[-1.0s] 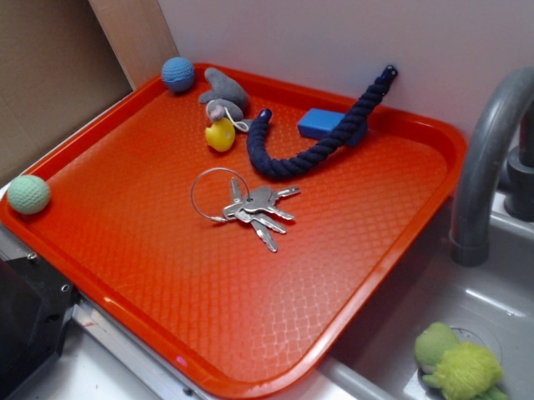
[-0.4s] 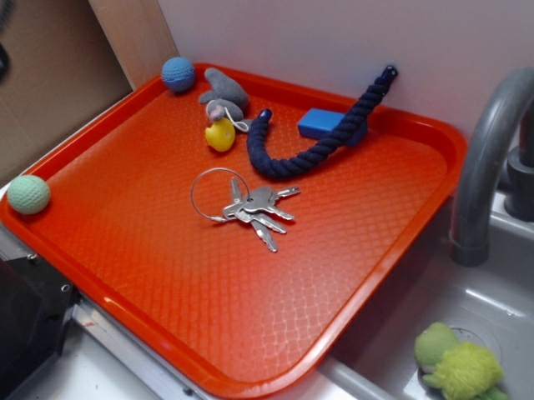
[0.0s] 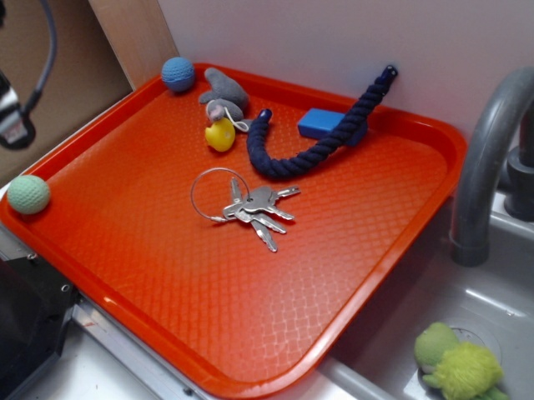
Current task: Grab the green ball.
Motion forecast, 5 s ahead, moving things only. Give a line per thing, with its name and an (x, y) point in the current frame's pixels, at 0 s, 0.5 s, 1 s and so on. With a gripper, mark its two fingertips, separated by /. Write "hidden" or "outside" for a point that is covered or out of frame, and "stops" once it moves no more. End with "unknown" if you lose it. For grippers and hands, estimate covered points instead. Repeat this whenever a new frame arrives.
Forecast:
light green ball: (28, 194) (26, 194) (23, 195) (21, 193) (30, 192) (54, 189) (64, 188) (67, 188) (68, 200) (69, 202) (70, 198)
robot's right gripper: outside/(25, 122) (37, 160)/(54, 190) (17, 177)/(38, 212) (13, 187)/(30, 211) (17, 172)/(29, 187) (27, 67)/(38, 76) (13, 98)/(39, 118) (7, 153)/(39, 180) (32, 183)/(60, 212) (49, 200)/(70, 226) (51, 199)/(67, 218)

